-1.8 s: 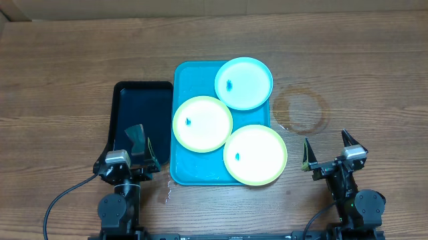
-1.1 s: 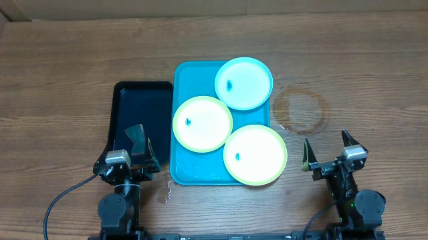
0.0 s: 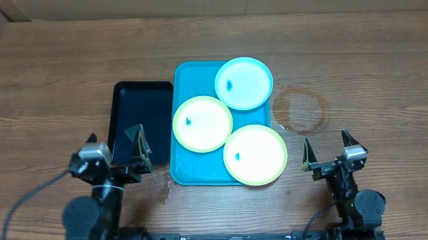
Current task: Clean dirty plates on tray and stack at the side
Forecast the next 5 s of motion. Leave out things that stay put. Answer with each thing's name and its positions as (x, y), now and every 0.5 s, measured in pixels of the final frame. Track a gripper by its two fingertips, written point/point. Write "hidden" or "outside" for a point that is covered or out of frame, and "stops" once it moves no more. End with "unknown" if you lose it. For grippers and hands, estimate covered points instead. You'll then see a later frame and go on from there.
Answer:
robot's left gripper: (98, 134)/(139, 131) (97, 123)/(142, 121) (123, 129)/(138, 127) (134, 146)/(134, 146) (136, 127)/(136, 127) (130, 118)/(151, 110) (136, 128)/(165, 116) (133, 120)/(160, 109) (122, 114)/(156, 102) (125, 125)/(154, 115) (139, 131)/(141, 131)
robot's right gripper: (306, 138)/(342, 131) (306, 138)/(342, 131) (306, 139)/(342, 131) (306, 139)/(342, 131) (306, 139)/(342, 131) (306, 139)/(342, 131) (312, 134)/(352, 128) (304, 138)/(342, 125) (312, 93)/(348, 81) (275, 68)/(284, 69) (248, 113)/(264, 114)

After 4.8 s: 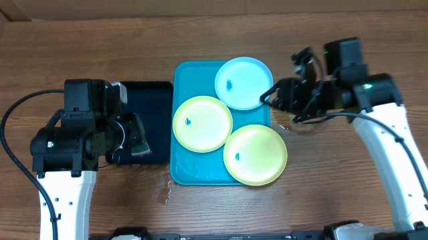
green sponge: (138, 140) (138, 140) (138, 140) (138, 140) (138, 140) (138, 140) (138, 140) (138, 140) (139, 140) (139, 134) (140, 128)
robot's left gripper: (140, 129)/(140, 129) (130, 140)/(148, 135) (131, 140)/(146, 135) (131, 140)/(148, 135) (120, 139)/(138, 132) (128, 140)/(144, 133) (130, 141)/(142, 135) (134, 146)/(147, 141) (134, 144)/(143, 140) (140, 143)/(140, 143) (131, 109)/(131, 109)
robot's right gripper: (262, 101)/(273, 103) (233, 121)/(250, 121) (230, 120)/(239, 120) (233, 121)/(233, 121) stops

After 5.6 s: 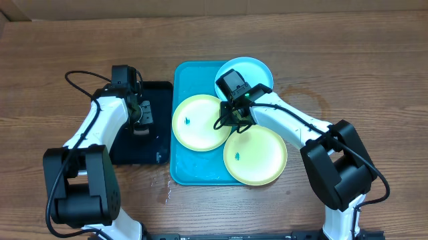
green sponge: (140, 121) (142, 122) (141, 122) (138, 114) (134, 105) (133, 98) (143, 99) (164, 97) (179, 97) (184, 101) (187, 106)
robot's left gripper: (138, 122)/(142, 121) (137, 127)/(147, 125) (133, 119)/(147, 116) (137, 123)/(146, 121) (141, 125)/(142, 125) (128, 94)/(128, 94) (144, 103)/(144, 103) (167, 96)/(167, 96) (179, 98)/(179, 98) (188, 103)/(188, 103) (189, 105)/(189, 105)

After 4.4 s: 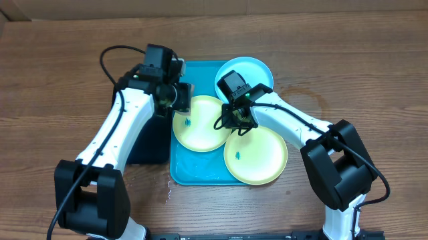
green sponge: (183, 99) (187, 105) (189, 111) (189, 117) (197, 122) (193, 117) (195, 118) (200, 123) (190, 113) stops
robot's left gripper: (184, 99)/(184, 99) (189, 104)/(189, 104) (188, 111)/(189, 111) (187, 118)/(188, 118) (198, 125)/(198, 125) (197, 110)/(197, 110) (190, 124)/(190, 124) (207, 122)/(207, 122) (190, 115)/(191, 115) (193, 128)/(193, 128) (199, 113)/(199, 113)

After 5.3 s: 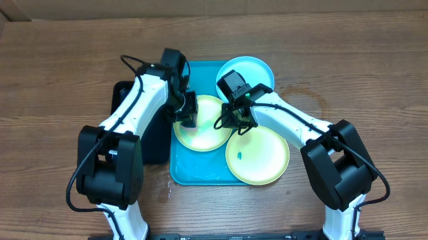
green sponge: (189, 115) (193, 124) (206, 117) (192, 116) (194, 122) (206, 121) (174, 122) (147, 133) stops
robot's left gripper: (190, 118)/(190, 118) (196, 126)/(196, 126) (205, 113)/(206, 113) (191, 118)/(191, 118) (194, 126)/(194, 126) (211, 125)/(211, 125) (156, 119)/(156, 119) (142, 134)/(154, 132) (131, 97)/(151, 93) (102, 93)/(144, 83) (101, 99)/(143, 90)

